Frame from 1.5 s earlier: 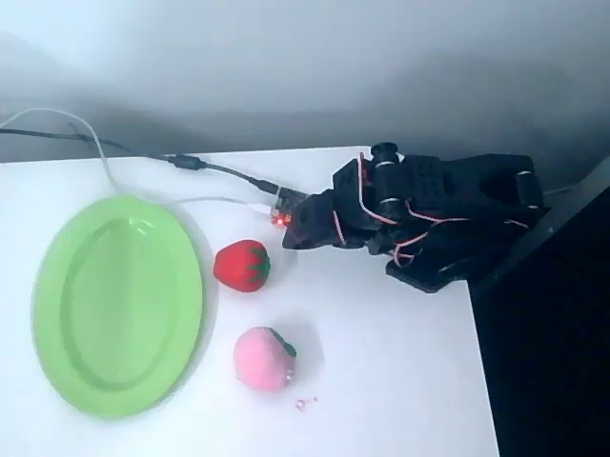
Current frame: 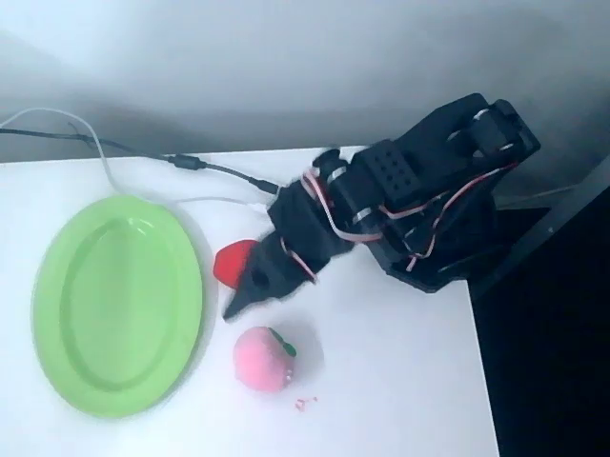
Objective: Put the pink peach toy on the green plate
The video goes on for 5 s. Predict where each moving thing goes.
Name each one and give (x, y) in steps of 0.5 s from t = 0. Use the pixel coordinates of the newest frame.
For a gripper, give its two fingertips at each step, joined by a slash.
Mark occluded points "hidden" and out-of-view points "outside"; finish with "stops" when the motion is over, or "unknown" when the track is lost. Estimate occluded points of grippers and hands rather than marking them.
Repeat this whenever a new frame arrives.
pink peach toy: (264, 359) (262, 359) (254, 362) (255, 360) (251, 363) (175, 296) (142, 275) (137, 283) (133, 287) stops
gripper: (182, 308)/(246, 319) (238, 398)/(304, 394) (208, 390)/(275, 384) (200, 406)/(258, 396) (205, 408)/(215, 407) (81, 310)/(91, 311) (79, 285)/(89, 284) (56, 299)/(95, 297) (54, 295)/(137, 294) (2, 213)/(91, 230) (156, 204)/(165, 207)

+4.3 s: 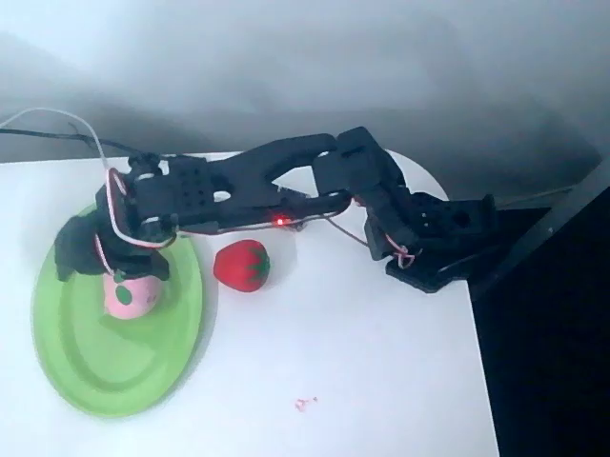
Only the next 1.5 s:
gripper: (13, 266)/(101, 266) (112, 200)/(168, 215) (217, 208)/(217, 208) (261, 215)/(261, 215)

